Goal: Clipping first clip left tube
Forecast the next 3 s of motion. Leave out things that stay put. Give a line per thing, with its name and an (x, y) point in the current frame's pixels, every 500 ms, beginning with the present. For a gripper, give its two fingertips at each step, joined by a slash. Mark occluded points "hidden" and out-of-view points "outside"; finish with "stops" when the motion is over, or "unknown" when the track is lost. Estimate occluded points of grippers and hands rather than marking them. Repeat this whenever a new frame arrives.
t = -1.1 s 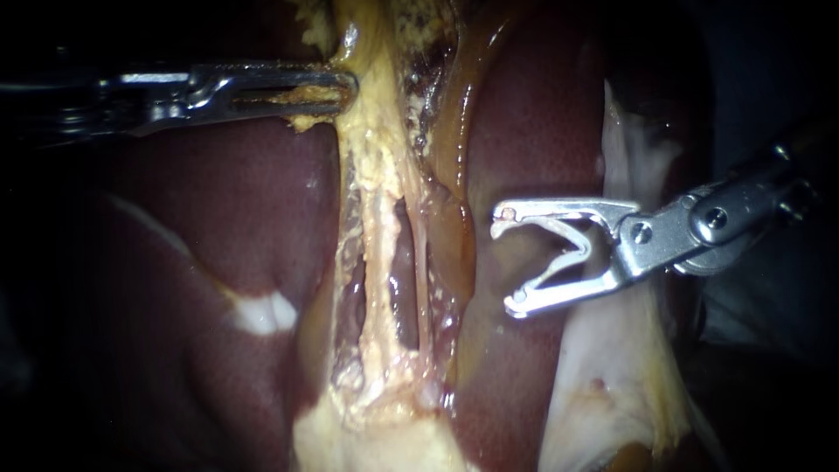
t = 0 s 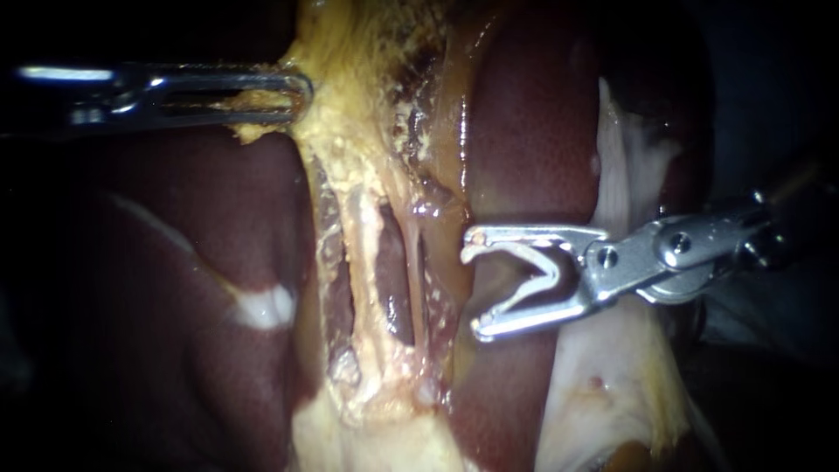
white surgical clip: (515, 278) (459, 282) (419, 292) (397, 304) (374, 315) (367, 318) (364, 319)
left gripper: (313, 89)/(311, 102) (296, 96)/(292, 110) (296, 96)/(292, 110) (299, 98)/(295, 113) stops
right gripper: (465, 237)/(475, 333) (416, 243)/(419, 330) (381, 265)/(387, 338) (365, 274)/(363, 347) (349, 284)/(339, 356) (336, 302)/(328, 345) (329, 313)/(323, 336)

